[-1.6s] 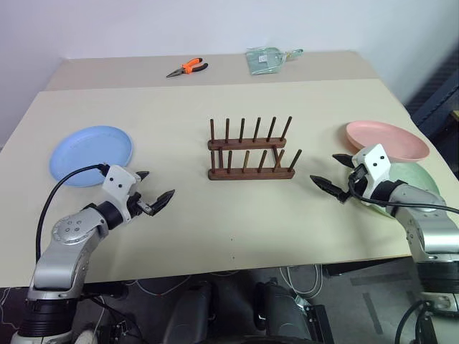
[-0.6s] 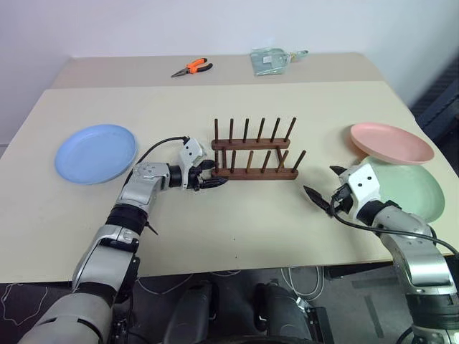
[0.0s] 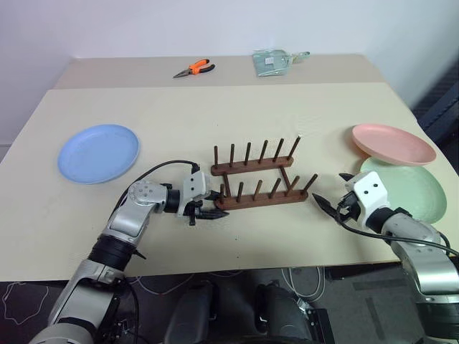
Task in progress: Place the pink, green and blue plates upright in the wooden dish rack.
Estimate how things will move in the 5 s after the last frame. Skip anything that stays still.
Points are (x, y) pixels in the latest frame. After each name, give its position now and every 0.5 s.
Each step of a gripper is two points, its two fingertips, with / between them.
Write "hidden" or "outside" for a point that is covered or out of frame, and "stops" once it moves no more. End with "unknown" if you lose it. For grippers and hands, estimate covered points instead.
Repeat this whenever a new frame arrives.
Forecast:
wooden dish rack: (263, 178) (262, 167) (262, 156) (262, 150) (260, 149) (259, 149) (264, 150) (263, 150) (264, 150) (261, 149) (259, 148)
pink plate: (394, 144) (394, 145) (395, 146) (397, 147) (395, 144) (375, 124) (326, 88) (319, 108) (311, 127) (306, 126) (302, 125)
green plate: (403, 190) (404, 191) (404, 192) (406, 193) (405, 192) (403, 190) (411, 192) (410, 192) (412, 193) (410, 186) (402, 147)
left gripper: (222, 195)/(229, 214) (220, 187)/(228, 201) (219, 178)/(226, 188) (219, 181)/(225, 187) (229, 192)/(235, 200) (226, 192)/(232, 200) stops
right gripper: (311, 193)/(339, 174) (302, 188)/(322, 175) (294, 184)/(305, 176) (321, 181)/(333, 167) (390, 150)/(396, 143) (367, 144)/(370, 139) (315, 109)/(323, 108) (313, 116)/(326, 114) (354, 94)/(387, 90) (368, 142)/(385, 136) (380, 144)/(386, 139)

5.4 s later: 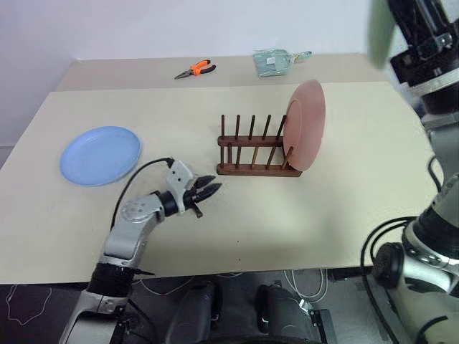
wooden dish rack: (260, 148) (257, 148) (257, 148) (257, 148) (259, 148) (257, 148) (254, 148) (252, 148) stops
pink plate: (304, 125) (301, 124) (301, 124) (301, 124) (303, 124) (301, 124) (297, 124) (294, 123) stops
green plate: (383, 14) (269, 88) (266, 119) (265, 123) (268, 123) (265, 123) (262, 123) (259, 123) stops
blue plate: (100, 156) (96, 157) (96, 157) (96, 157) (98, 155) (124, 140) (158, 123) (191, 105) (190, 81) (187, 50) (200, 79)
left gripper: (216, 176)/(222, 183) (209, 186)/(216, 193) (214, 191)/(219, 198) (212, 190)/(218, 198) (53, 145)/(67, 150) (73, 143)/(84, 145) (109, 118)/(116, 120) (146, 93)/(149, 95) (110, 106)/(124, 107) (64, 125)/(91, 124) (138, 159)/(160, 166)
right gripper: (384, 0)/(393, 0) (275, 63)/(282, 63) (265, 87)/(272, 87) (263, 75)/(288, 67) (199, 139)/(212, 87) (189, 153)/(195, 110) (185, 159)/(185, 125) (180, 166)/(176, 140) (178, 131)/(180, 121) (171, 95)/(182, 88) (191, 85)/(207, 85)

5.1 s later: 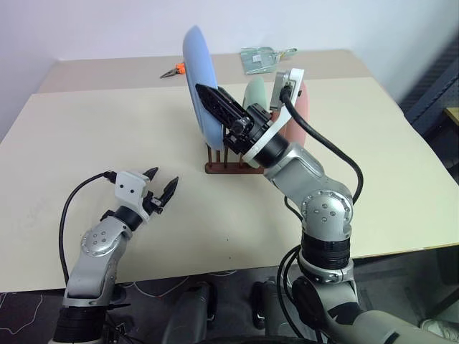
pink plate: (290, 123) (290, 123) (291, 121) (290, 121) (291, 121) (293, 121) (297, 122) stops
green plate: (255, 123) (256, 123) (259, 122) (265, 122) (271, 122) (273, 123) (277, 123) stops
blue plate: (204, 88) (219, 106) (220, 121) (230, 121) (239, 128) (241, 128) (245, 128) (243, 126) (233, 123) (227, 123) (227, 123)
left gripper: (158, 167)/(179, 176) (168, 169)/(187, 179) (178, 172)/(196, 183) (179, 171)/(197, 183) (180, 170)/(198, 182) (183, 171)/(201, 183) (187, 173)/(205, 186) (192, 178)/(209, 191) (197, 184)/(214, 198) (199, 185)/(215, 200) (203, 186)/(218, 202)
right gripper: (196, 84)/(214, 86) (211, 90)/(222, 92) (195, 85)/(219, 89) (209, 77)/(238, 57) (243, 107)/(255, 95) (252, 141)/(254, 138) (253, 149)/(255, 147) (251, 146)/(253, 143) (245, 141)/(247, 137) (273, 146)/(275, 143) (292, 151)/(294, 148)

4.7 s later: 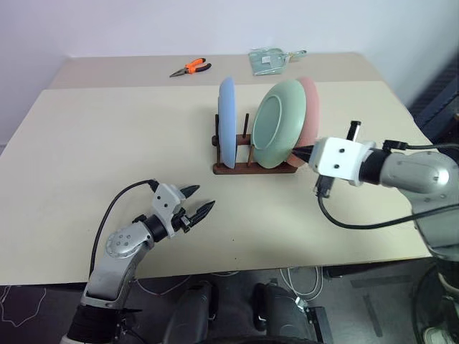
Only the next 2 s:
green plate: (279, 123) (279, 123) (264, 123) stops
left gripper: (200, 186)/(216, 201) (205, 186)/(220, 202) (206, 191)/(221, 206) (173, 187)/(190, 200) (153, 184)/(171, 196)
right gripper: (291, 151)/(293, 148) (292, 150)/(294, 148) (277, 140)/(279, 138) (311, 161)/(313, 157) (331, 173)/(333, 169)

